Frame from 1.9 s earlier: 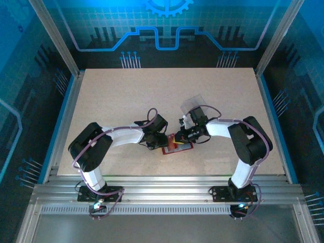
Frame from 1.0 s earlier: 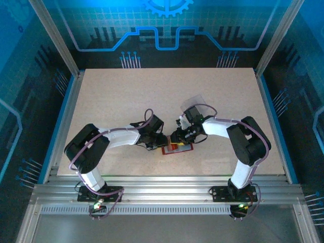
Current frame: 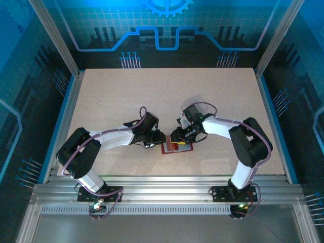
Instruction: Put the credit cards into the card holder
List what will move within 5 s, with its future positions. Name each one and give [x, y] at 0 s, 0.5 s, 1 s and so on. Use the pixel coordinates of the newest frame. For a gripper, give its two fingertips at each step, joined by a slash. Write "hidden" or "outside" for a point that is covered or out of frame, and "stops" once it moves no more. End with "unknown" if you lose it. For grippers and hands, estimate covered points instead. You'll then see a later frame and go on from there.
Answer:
robot's left gripper: [161, 143]/[164, 141] [162, 145]/[163, 145] [162, 145]/[164, 145] [162, 144]/[164, 143] [163, 142]/[165, 141] [163, 144]/[165, 144] [163, 145]/[165, 144] [165, 144]/[167, 144] [164, 145]/[167, 144] [154, 144]/[159, 142] [153, 144]/[162, 140]
robot's right gripper: [171, 142]/[177, 143] [172, 141]/[177, 142] [171, 142]/[174, 143] [171, 140]/[175, 141] [179, 135]/[184, 135] [182, 137]/[187, 136] [184, 137]/[184, 137] [179, 134]/[180, 134] [166, 136]/[170, 136] [165, 125]/[170, 124] [197, 103]/[203, 102]

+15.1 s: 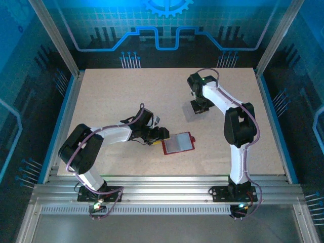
robot's right gripper: [203, 112]/[203, 112] [204, 112]/[204, 112] [205, 108]/[206, 107] [206, 108]/[206, 108] [191, 133]/[191, 133] [184, 142]/[184, 142] [183, 144]/[183, 144] [184, 145]/[184, 145] [184, 146]/[184, 146] [183, 147]/[184, 147] [181, 147]/[185, 146]

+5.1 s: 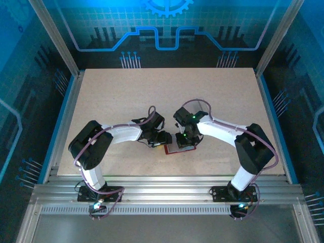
white credit card: [181, 142] [181, 141] [181, 140] [183, 131] [183, 135] [181, 135] [180, 136] [179, 137] [179, 140] [179, 143] [177, 144]
robot's right gripper: [181, 146]/[185, 146] [180, 141]/[183, 140] [181, 140]/[182, 140] [185, 132]/[185, 132] [185, 136]/[185, 136] [183, 136]/[183, 136] [182, 136]/[182, 136] [181, 138]/[181, 138] [181, 141]/[182, 141] [182, 144]/[182, 144] [179, 145]/[179, 145]

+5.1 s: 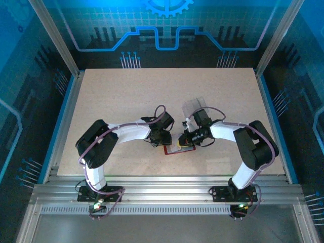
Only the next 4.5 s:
robot's right gripper: [178, 145]/[179, 145] [175, 146]/[178, 146] [176, 145]/[181, 146] [176, 144]/[181, 145] [176, 144]/[180, 144] [175, 145]/[178, 145] [174, 145]/[178, 145] [173, 145]/[178, 145] [176, 140]/[182, 139] [184, 136]/[188, 135]

